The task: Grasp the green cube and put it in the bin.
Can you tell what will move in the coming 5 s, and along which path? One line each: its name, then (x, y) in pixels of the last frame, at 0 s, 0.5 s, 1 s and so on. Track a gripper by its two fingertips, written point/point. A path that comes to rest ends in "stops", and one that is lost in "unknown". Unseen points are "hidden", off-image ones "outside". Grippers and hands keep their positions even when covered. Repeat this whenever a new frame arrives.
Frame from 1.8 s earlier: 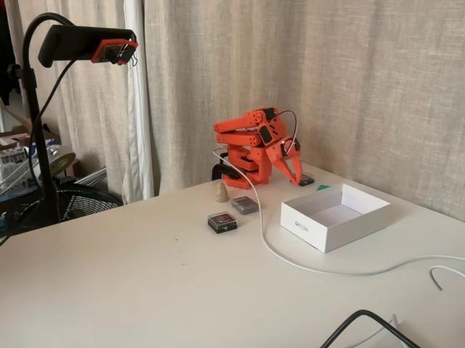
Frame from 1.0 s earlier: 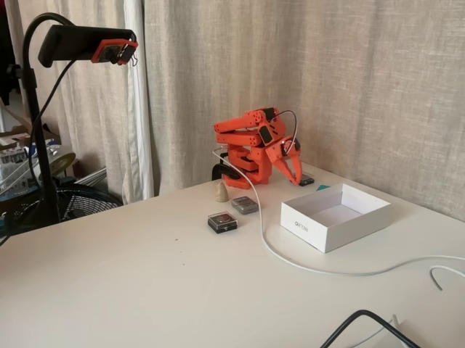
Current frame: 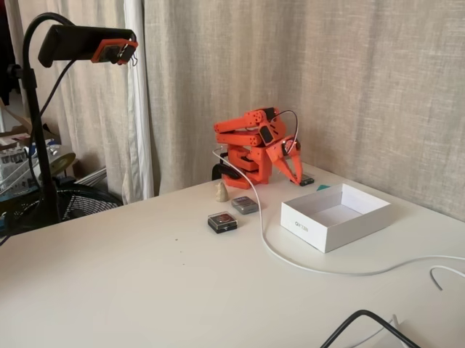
green block: (325, 190) (325, 190) (325, 190) (325, 190) (325, 190) (325, 190) (325, 190) (323, 190) (320, 190) (319, 190) (334, 183)
gripper: (298, 185)/(298, 185) (338, 141)/(345, 135) (332, 152)/(346, 149) (305, 184)/(329, 188) (309, 187)/(339, 190) (310, 194)/(339, 197) (307, 195)/(336, 198) (305, 193)/(333, 196) (307, 196)/(327, 198) (308, 197)/(324, 198) (323, 197)/(339, 195)

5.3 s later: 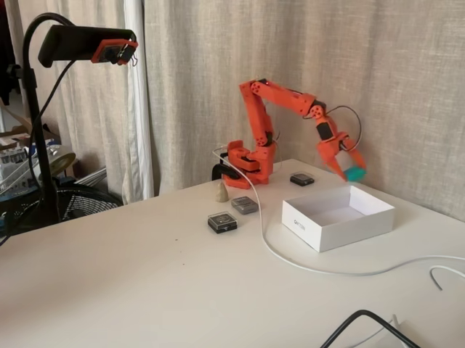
green block: (355, 173) (355, 181) (343, 196) hidden hidden hidden hidden hidden hidden hidden hidden
gripper: (348, 180)/(363, 173) (355, 184)/(373, 175) (336, 205)/(366, 197) (352, 185)/(388, 166) (342, 130)/(363, 101) (308, 172)/(332, 155) (299, 185)/(305, 182) (298, 184)/(298, 184) stops

